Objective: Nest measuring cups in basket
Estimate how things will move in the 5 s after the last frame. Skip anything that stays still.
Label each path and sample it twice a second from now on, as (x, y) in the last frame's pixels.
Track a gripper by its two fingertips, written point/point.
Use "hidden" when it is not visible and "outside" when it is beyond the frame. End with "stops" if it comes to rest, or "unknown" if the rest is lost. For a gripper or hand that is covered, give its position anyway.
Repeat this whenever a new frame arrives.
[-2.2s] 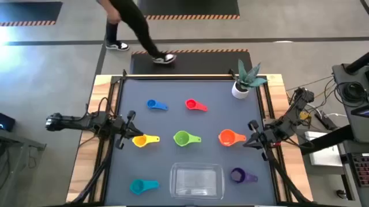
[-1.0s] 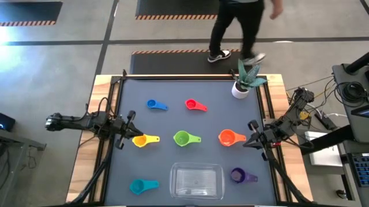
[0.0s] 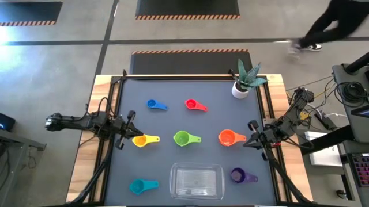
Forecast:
robot's right gripper: (241, 148)/(241, 148) (241, 148)/(241, 148) (241, 148)/(241, 148) (241, 148)/(241, 148) (241, 148)/(241, 148) (245, 145)/(245, 144) (248, 137)/(248, 137) (244, 124)/(244, 124) (234, 129)/(235, 129) (223, 134)/(224, 128) (216, 132)/(218, 124)

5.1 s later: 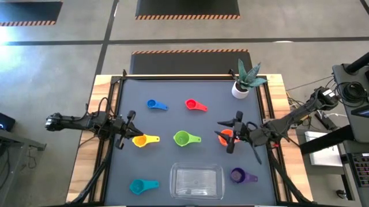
robot's right gripper: (215, 131)/(217, 123) (213, 129)/(215, 122) (212, 129)/(215, 122) (207, 128)/(210, 121) (198, 139)/(200, 132) (193, 139)/(195, 132) (193, 135)/(195, 128) (196, 136)/(197, 129) (193, 140)/(196, 128) (191, 142)/(193, 130) (191, 144)/(192, 133)

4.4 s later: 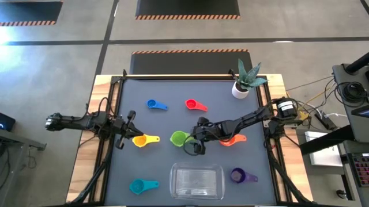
green measuring cup: (183, 139) (182, 139) (182, 139) (182, 138) (188, 137) (202, 136) (214, 137) (227, 137) (232, 137) stops
robot's right gripper: (191, 142)/(193, 130) (191, 144)/(192, 132) (191, 144)/(192, 133) (191, 140)/(192, 136) (194, 139)/(194, 134) (223, 141)/(223, 136) (241, 141)/(242, 136) (242, 141)/(243, 135) (238, 152)/(239, 142) (239, 172)/(240, 163) (240, 175)/(242, 166)

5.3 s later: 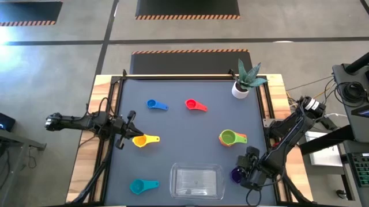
green measuring cup: (232, 137) (232, 137) (232, 137) (232, 137) (231, 137) (229, 137) (228, 137) (228, 136) (226, 135) (226, 135) (223, 134)
orange measuring cup: (231, 138) (231, 138) (231, 138) (231, 138) (231, 138) (229, 138) (227, 138) (227, 137) (225, 136) (224, 136) (222, 136)
robot's right gripper: (241, 173)/(242, 165) (241, 173)/(242, 165) (243, 148)/(246, 140) (246, 137)/(248, 130) (244, 132)/(248, 125) (237, 142)/(240, 135) (234, 144)/(236, 137) (232, 146)/(234, 138) (229, 146)/(233, 139) (229, 146)/(233, 140) (230, 143)/(231, 142)

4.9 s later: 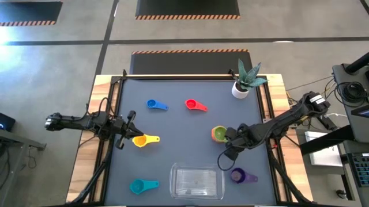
purple measuring cup: (243, 176) (243, 176) (243, 176) (243, 176) (243, 176) (243, 176) (243, 176) (243, 176) (243, 175) (236, 158) (224, 143)
robot's right gripper: (230, 144)/(231, 142) (230, 143)/(231, 142) (227, 147)/(230, 140) (227, 147)/(232, 137) (228, 144)/(230, 140) (229, 142)/(229, 141) (228, 152)/(230, 146) (240, 172)/(242, 163) (241, 170)/(243, 164) (236, 151)/(236, 151) (221, 130)/(221, 130)

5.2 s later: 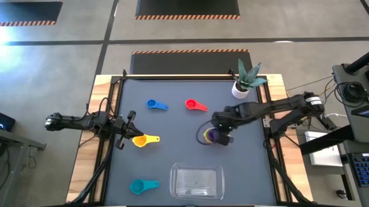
robot's left gripper: (143, 135)/(143, 135) (143, 135)/(143, 135) (143, 135)/(143, 135) (143, 135)/(143, 135) (143, 135)/(143, 135) (143, 135)/(143, 135) (143, 135)/(143, 135) (142, 123)/(142, 123) (144, 115)/(145, 116) (139, 125)/(140, 133) (142, 134)/(143, 138)
robot's right gripper: (219, 129)/(219, 129) (215, 129)/(215, 128) (213, 125)/(215, 120) (201, 114)/(202, 108) (198, 106)/(200, 98) (208, 116)/(210, 107) (216, 130)/(218, 121) stops

